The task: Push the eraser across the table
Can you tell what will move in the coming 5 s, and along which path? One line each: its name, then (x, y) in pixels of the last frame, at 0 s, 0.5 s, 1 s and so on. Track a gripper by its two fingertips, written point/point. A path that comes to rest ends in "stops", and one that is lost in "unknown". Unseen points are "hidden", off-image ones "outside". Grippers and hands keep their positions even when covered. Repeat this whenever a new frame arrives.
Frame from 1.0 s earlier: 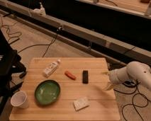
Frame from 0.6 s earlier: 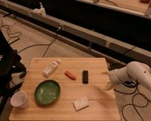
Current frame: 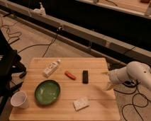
black eraser: (85, 77) (85, 77) (85, 77) (85, 77) (85, 77) (85, 77) (85, 77) (85, 77) (85, 77) (83, 76) (77, 77)
robot's right gripper: (104, 89)/(103, 74) (104, 89)/(103, 74) (103, 85)/(103, 79) (103, 77)/(103, 76) (96, 74)/(96, 73) (94, 74)/(94, 73) (93, 75)/(93, 74) (91, 77)/(91, 76) (90, 78)/(90, 77) (87, 77)/(87, 76) (81, 77)/(81, 76)

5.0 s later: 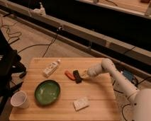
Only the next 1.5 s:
black eraser: (77, 77) (71, 78) (65, 78) (61, 76)
red sausage: (70, 75) (66, 76) (62, 75) (58, 73)
robot's right gripper: (81, 77)/(81, 76) (76, 78)/(75, 78) (70, 79)/(69, 78) (66, 78)/(65, 77)

